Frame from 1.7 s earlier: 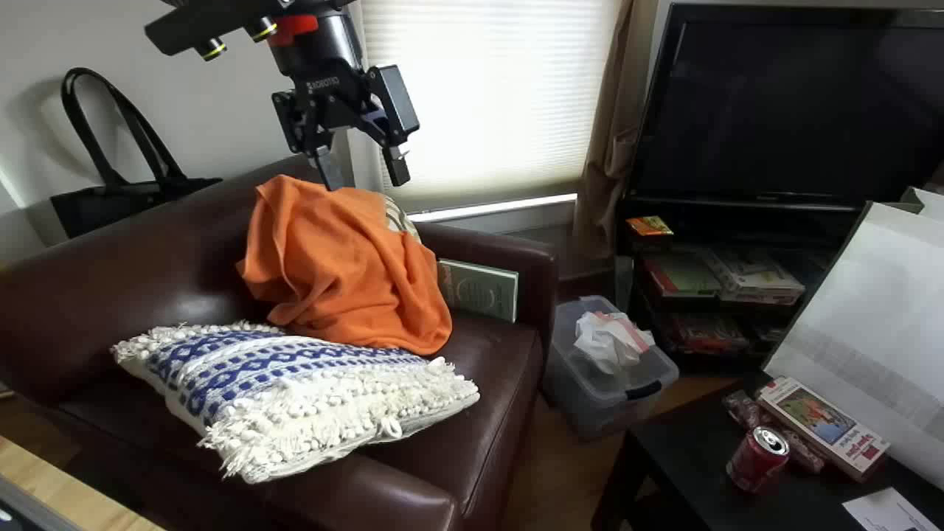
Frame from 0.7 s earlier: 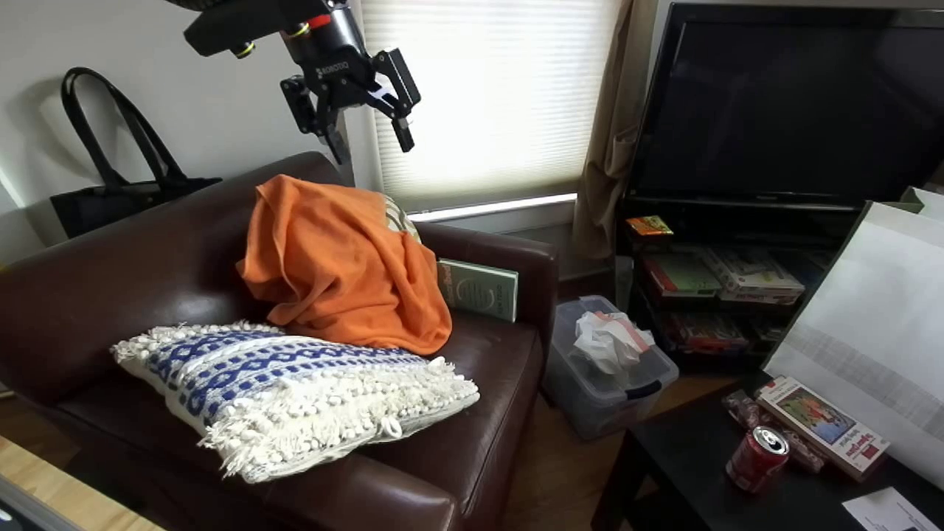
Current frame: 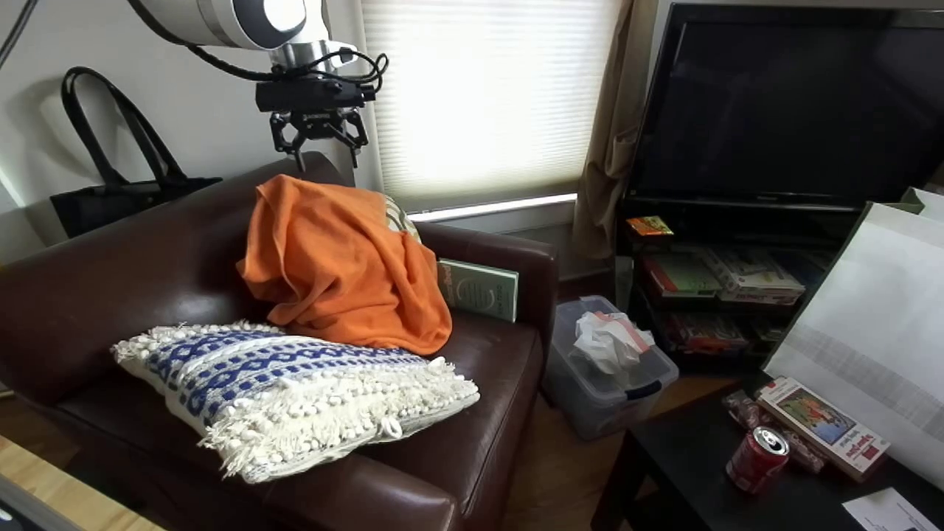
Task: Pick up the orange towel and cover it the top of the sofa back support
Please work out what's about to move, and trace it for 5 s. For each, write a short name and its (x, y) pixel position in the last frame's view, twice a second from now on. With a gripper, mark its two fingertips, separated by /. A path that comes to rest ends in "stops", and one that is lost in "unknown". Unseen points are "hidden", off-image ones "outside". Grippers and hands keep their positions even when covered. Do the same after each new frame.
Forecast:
orange towel: (344, 268) (344, 268) (344, 268) (344, 268) (344, 268) (344, 268) (344, 268) (342, 268) (333, 260) (308, 240) (292, 226)
gripper: (354, 167)/(305, 172) (315, 179)/(269, 181) (314, 192)/(273, 201) (322, 173)/(293, 190) (314, 168)/(284, 184) (311, 163)/(284, 181) (301, 186)/(281, 195) (290, 193)/(287, 194) (269, 177)/(268, 178) (193, 115)/(191, 116) (161, 80)/(159, 81)

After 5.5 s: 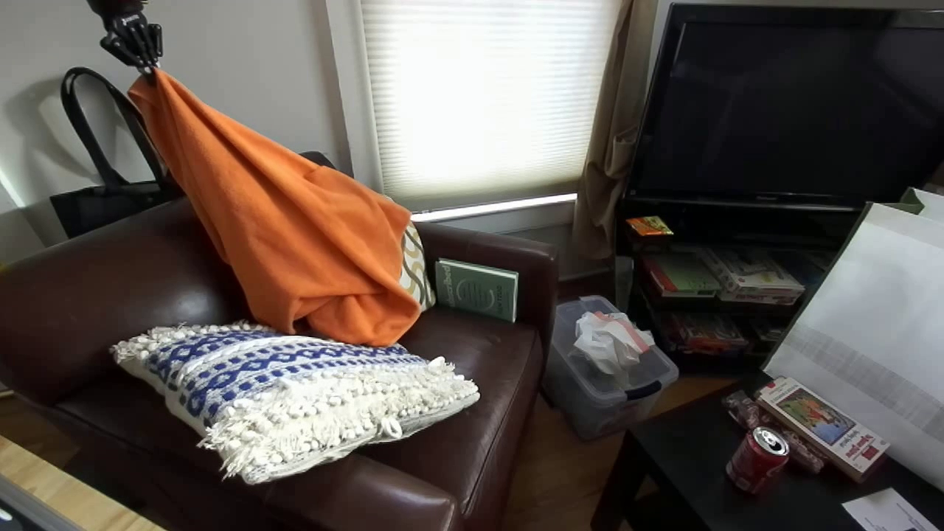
orange towel: (292, 227) (271, 223) (257, 220) (276, 245) stops
gripper: (161, 83)/(159, 84) (124, 79)/(122, 80) (76, 83)/(75, 84) (78, 77)/(75, 85) (107, 84)/(87, 102) (132, 109)/(92, 124) (125, 121)/(74, 133) (133, 117)/(80, 126) (163, 121)/(106, 123) (224, 161)/(170, 165) (266, 197)/(214, 200)

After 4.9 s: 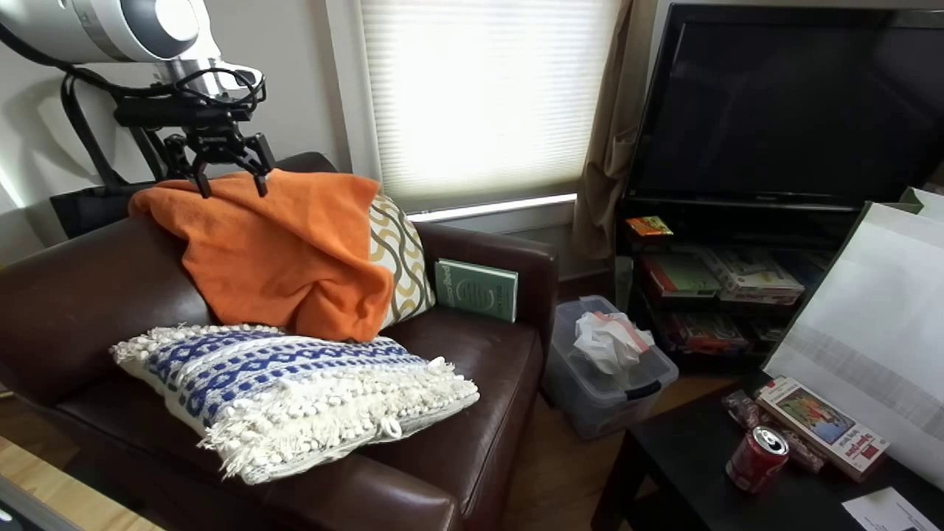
orange towel: (277, 246) (277, 246) (277, 246) (277, 246) (277, 246) (277, 246) (269, 238) (255, 223) (241, 208) (236, 201) (231, 194)
gripper: (264, 196)/(213, 198) (288, 193)/(238, 201) (337, 217)/(289, 227) (331, 228)/(284, 237) (340, 224)/(296, 233) (329, 238)/(305, 242) (322, 239)/(320, 240) (292, 201)/(290, 201) (189, 115)/(187, 116) (199, 122)/(197, 123) (181, 83)/(180, 84)

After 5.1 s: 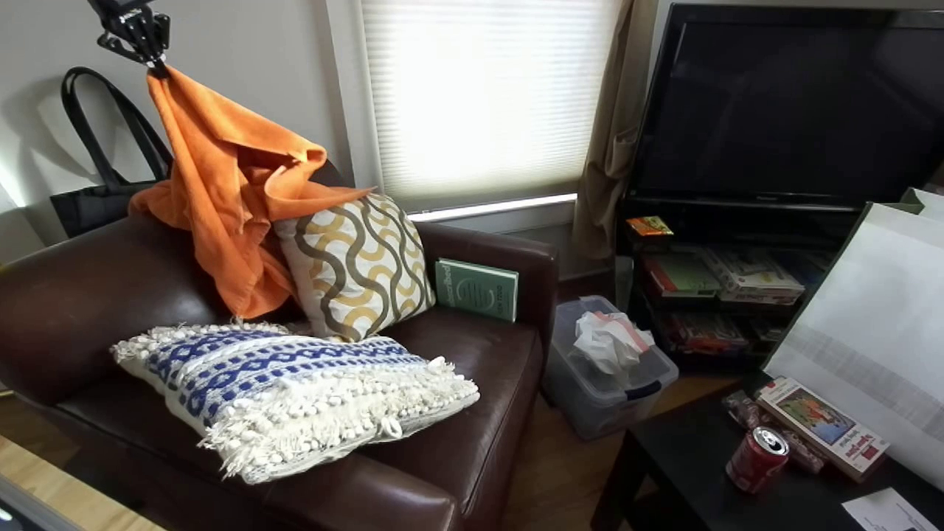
orange towel: (230, 192) (230, 203) (230, 215) (230, 226) stops
gripper: (165, 75)/(164, 76) (114, 71)/(113, 72) (85, 57)/(81, 66) (170, 49)/(150, 66) (207, 91)/(172, 104) (217, 90)/(178, 104) (251, 116)/(205, 122) (287, 158)/(241, 158) (292, 186)/(259, 185) (280, 188)/(274, 188) (254, 161)/(253, 161)

